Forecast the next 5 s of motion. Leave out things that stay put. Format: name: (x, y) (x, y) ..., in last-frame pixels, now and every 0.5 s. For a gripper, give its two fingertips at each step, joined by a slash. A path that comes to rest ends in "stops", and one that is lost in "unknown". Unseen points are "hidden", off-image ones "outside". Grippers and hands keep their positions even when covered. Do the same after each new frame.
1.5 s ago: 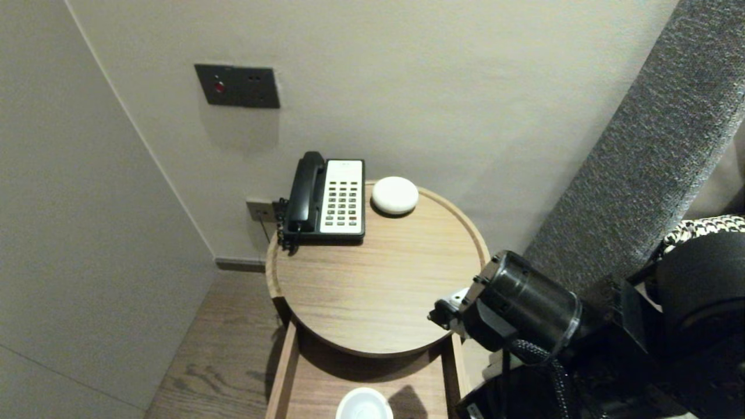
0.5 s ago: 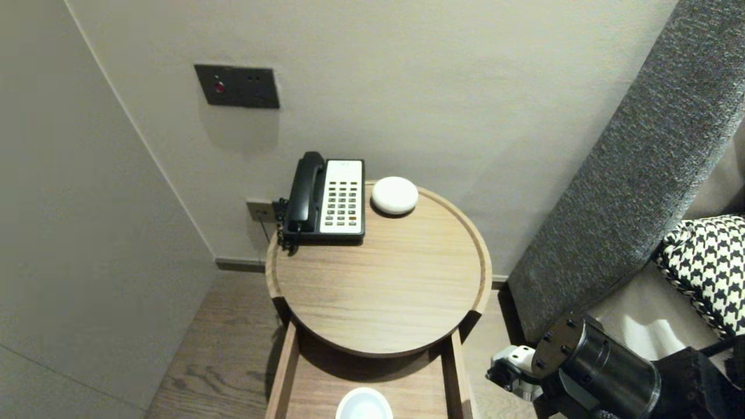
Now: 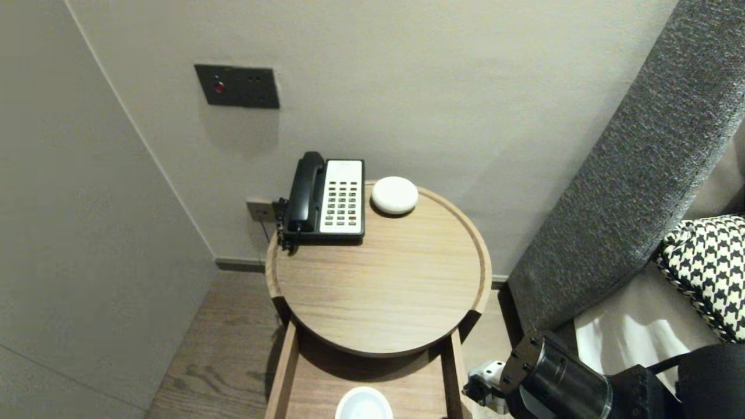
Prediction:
wooden drawer: (370, 402) (371, 381) (373, 360) (374, 340) (375, 326) stops
robot's right gripper: outside outside (451, 409)/(452, 408) (444, 380)/(446, 380) (443, 364)/(444, 363) (441, 361)/(443, 360) (448, 371)/(450, 371) (470, 395)/(471, 395) (519, 395)/(521, 395) (565, 381)/(567, 381) (614, 354)/(616, 354)

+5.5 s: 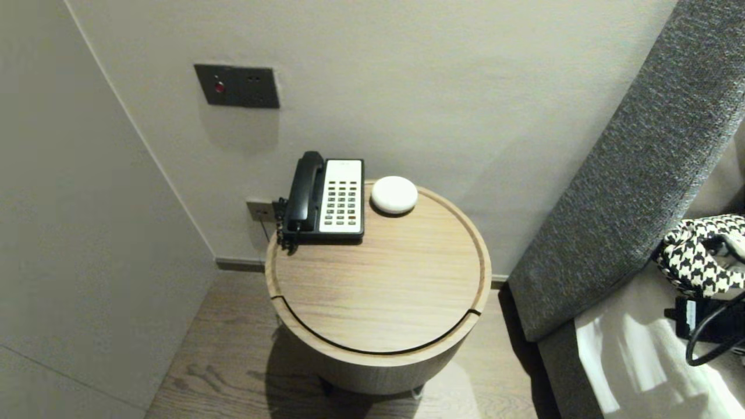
robot's right gripper: (657, 318)/(660, 319) (675, 337)/(677, 337) (658, 372)/(660, 372) outside outside outside outside outside outside outside outside

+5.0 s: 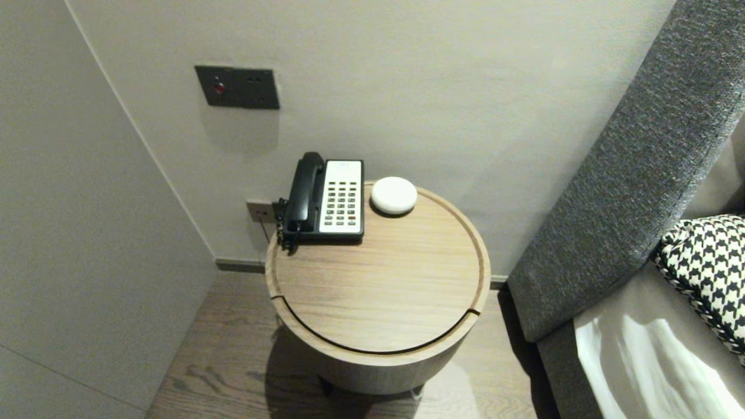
robot's left gripper: outside outside outside outside outside outside outside (91, 242)/(93, 242) (223, 269)/(224, 269) (275, 307)/(276, 306) (289, 307)/(290, 306)

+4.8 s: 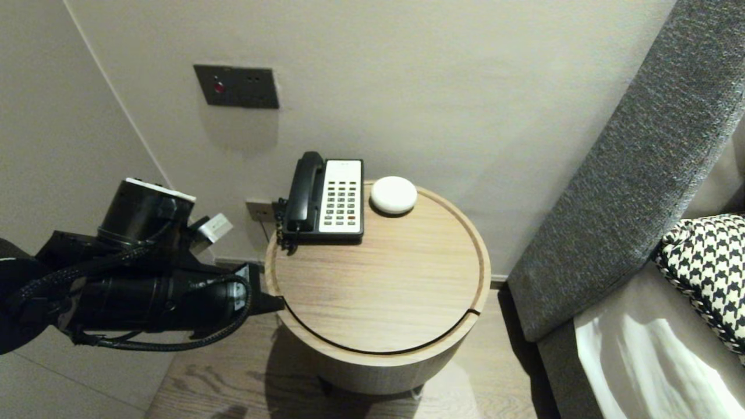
wooden drawer: (375, 326) (375, 326) (375, 326) (375, 326) (375, 332) (374, 346) (373, 363) (372, 378) (371, 388) (370, 397) (370, 402)
small white bowl: hidden hidden hidden hidden hidden hidden hidden (366, 375) (365, 392) (364, 407) (363, 413)
robot's left gripper: (285, 308)/(286, 308) (295, 300)/(296, 299) (302, 314)/(303, 313) (305, 320)/(306, 319) (306, 326)/(307, 326) (308, 340)/(309, 340) (306, 360)/(307, 360) (307, 408)/(308, 409) outside outside outside

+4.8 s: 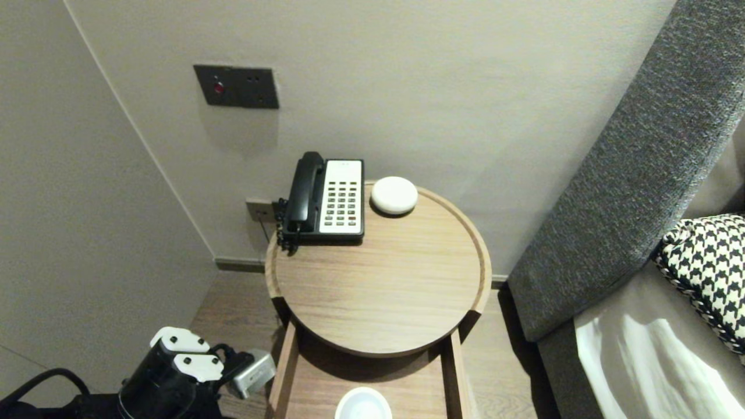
robot's left gripper: outside outside (266, 408)/(267, 408) (307, 392)/(308, 393) (322, 399)/(324, 399) (322, 405)/(323, 405) (309, 403)/(336, 408) (306, 396)/(362, 402) (319, 401)/(389, 413) (326, 409)/outside (329, 413)/outside

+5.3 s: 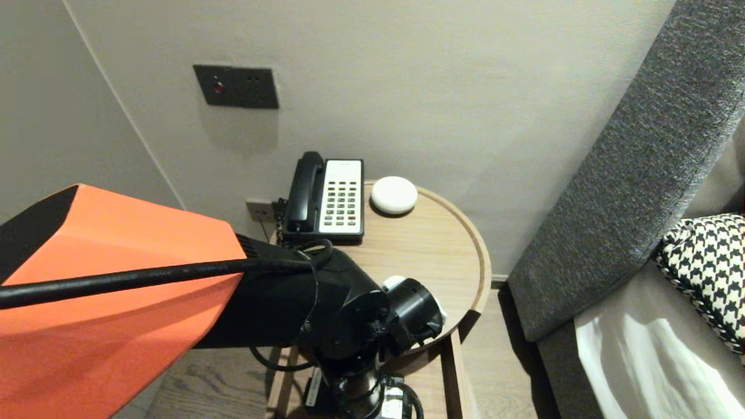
small white bowl: hidden hidden hidden hidden hidden hidden hidden hidden (348, 410) (330, 362) (313, 321)
robot's left gripper: (328, 410)/outside (332, 413)/outside (332, 417)/outside (334, 418)/outside outside outside outside (335, 412)/outside (328, 395)/(388, 406) (316, 359)/(379, 366) (286, 323)/(343, 323)

